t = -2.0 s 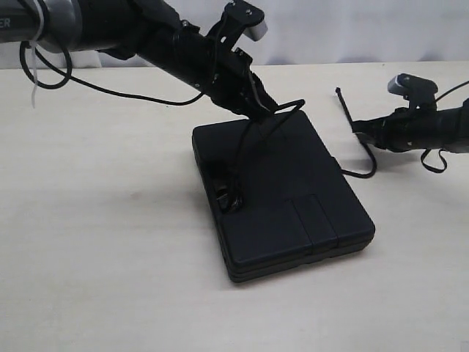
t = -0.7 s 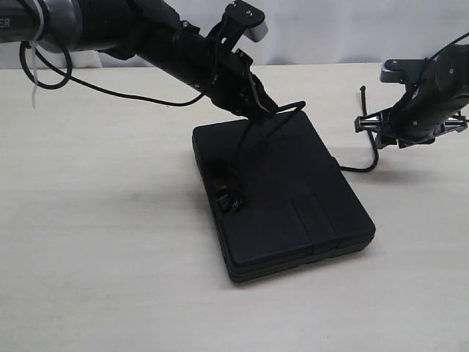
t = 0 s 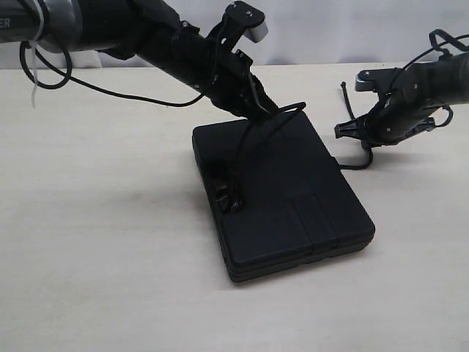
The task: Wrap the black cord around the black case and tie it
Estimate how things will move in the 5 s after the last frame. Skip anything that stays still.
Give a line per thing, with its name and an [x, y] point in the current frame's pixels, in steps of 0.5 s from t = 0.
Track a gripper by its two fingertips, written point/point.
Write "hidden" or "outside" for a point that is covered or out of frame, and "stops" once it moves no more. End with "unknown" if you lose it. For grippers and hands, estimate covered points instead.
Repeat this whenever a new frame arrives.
black cord: [287, 149] [286, 146] [274, 139] [265, 140] [258, 142] [258, 143] [260, 148] [266, 154] [266, 154] [264, 151] [264, 150]
robot's left gripper: [272, 111]/[272, 112] [270, 107]/[271, 107] [254, 96]/[255, 97] [247, 89]/[247, 89] [234, 84]/[234, 84] [233, 85]/[234, 86] [245, 99]/[246, 100] [291, 123]/[292, 124] [263, 89]/[289, 112] [238, 91]/[244, 128] [260, 76]/[259, 116]
robot's right gripper: [366, 152]/[370, 152] [362, 148]/[364, 148] [350, 132]/[353, 131] [325, 150]/[327, 148] [325, 150]/[327, 147] [325, 148]/[327, 145] [304, 141]/[306, 138] [304, 135]/[306, 133] stops

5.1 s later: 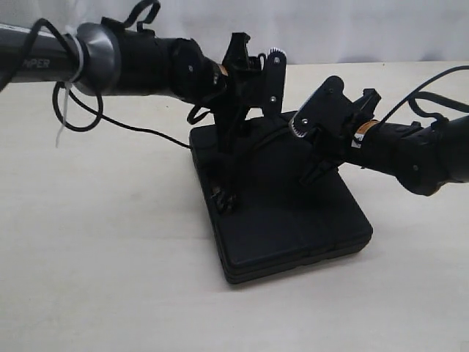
black cord: [264, 150] [264, 148] [265, 143] [268, 134] [267, 133] [267, 135] [267, 138] [266, 142] [267, 141] [273, 139] [285, 131]
robot's left gripper: [260, 87]/[254, 126] [267, 98]/[266, 100] [267, 63]/[267, 64] [282, 44]/[282, 46] [286, 60]/[286, 61] [286, 59]/[286, 61] [288, 72]/[288, 74] [288, 70]/[288, 71] [289, 69]/[289, 71] [298, 86]/[298, 88] [295, 94]/[304, 135]
robot's right gripper: [303, 134]/[305, 132] [303, 134]/[305, 132] [300, 143]/[318, 120] [316, 91]/[348, 78] [297, 126]/[324, 117] [310, 104]/[340, 94] [283, 101]/[309, 89] [292, 135]/[315, 126] [281, 115]/[304, 101] [300, 107]/[302, 106] [348, 103]/[351, 102]

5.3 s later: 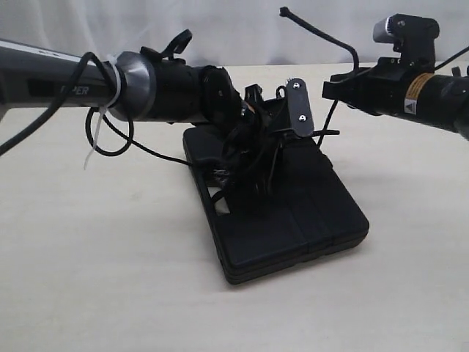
black plastic case: [273, 195] [270, 196] [278, 197] [269, 197] [264, 198] stops
black cord: [293, 126] [299, 126] [309, 128] [304, 127] [302, 130] [310, 140] [316, 146] [317, 148] [318, 148] [317, 149] [307, 158]
robot's left gripper: [281, 148]/[283, 164] [256, 156]/[256, 156] [278, 103]/[287, 138] [282, 157]/[282, 158] [255, 161]/[255, 162] [253, 160]/[253, 161] [247, 164]/[247, 165] [250, 156]/[251, 175] [254, 171]/[254, 173] [247, 174]/[247, 175] [246, 174]/[246, 176]
robot's right gripper: [332, 83]/[334, 83] [357, 80]/[359, 80] [361, 68]/[363, 68] [363, 59]/[366, 59] [369, 53]/[371, 53] [413, 101]/[415, 101] [410, 112]/[413, 112] [414, 122]/[417, 123] [415, 121]/[417, 122] [415, 125]/[417, 125] [414, 120]/[442, 128]

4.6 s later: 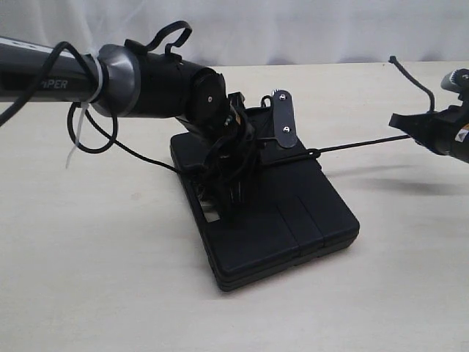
black plastic case: [263, 199] [262, 199] [251, 208] [249, 210] [249, 210] [249, 210] [245, 192] [243, 181] [243, 181] [246, 180] [249, 178]
black cord: [317, 150] [304, 160] [294, 165] [292, 166] [292, 166] [292, 166] [291, 158] [291, 153] [291, 153] [294, 152] [296, 152]
robot's left gripper: [247, 174]/[247, 176] [246, 174]/[246, 176] [242, 149]/[244, 176] [241, 140]/[251, 176] [274, 213]/[276, 224] [296, 304]/[296, 304] [240, 270]/[240, 270] [244, 250]/[244, 250] [253, 211]/[253, 211] [255, 209]/[255, 209] [260, 180]/[260, 180]
robot's right gripper: [417, 125]/[419, 125] [414, 114]/[452, 127] [374, 113]/[408, 110] [394, 135]/[397, 134] [340, 189]/[342, 188] [340, 183]/[342, 182] [339, 179]/[342, 178] [331, 179]/[347, 171] [339, 172]/[357, 161] [354, 150]/[357, 148] [369, 153]/[372, 151]

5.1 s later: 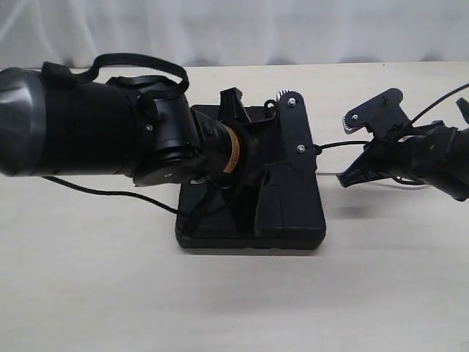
black plastic case: [250, 177] [250, 177] [250, 177] [250, 177] [252, 177] [256, 176] [259, 175] [259, 175] [254, 175] [243, 173] [240, 173]
black cord: [296, 152] [296, 152] [296, 151] [296, 151] [299, 149] [303, 148] [306, 147] [308, 148] [303, 148] [292, 148] [289, 148]
robot's left gripper: [261, 167]/[262, 170] [253, 95]/[257, 98] [241, 145]/[241, 145] [259, 127]/[259, 127] [245, 145]/[245, 145] [242, 145]/[242, 145] [235, 138]/[235, 138] [221, 109]/[221, 109] [165, 111]/[165, 111] [182, 144]/[182, 144] [155, 96]/[155, 96]
robot's right gripper: [369, 153]/[372, 151] [369, 152]/[372, 150] [366, 147]/[369, 146] [369, 148]/[372, 146] [369, 148]/[372, 147] [386, 155]/[389, 154] [356, 151]/[386, 137] [350, 147]/[364, 141] [342, 173]/[344, 172] [311, 154]/[313, 154] [317, 141]/[320, 141]

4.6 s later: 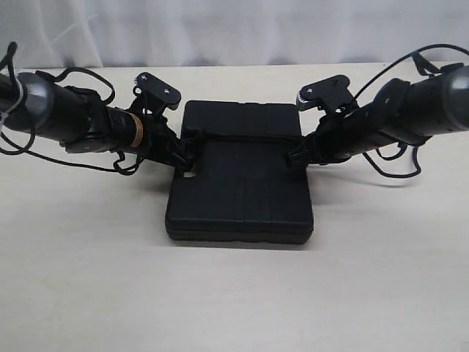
robot's left gripper: [176, 145]/[176, 145] [147, 77]/[147, 77] [43, 25]/[43, 25] outside outside outside outside outside outside outside outside
robot's right gripper: [307, 155]/[308, 154] [326, 133]/[328, 132] [414, 104]/[418, 103] outside outside outside outside stops

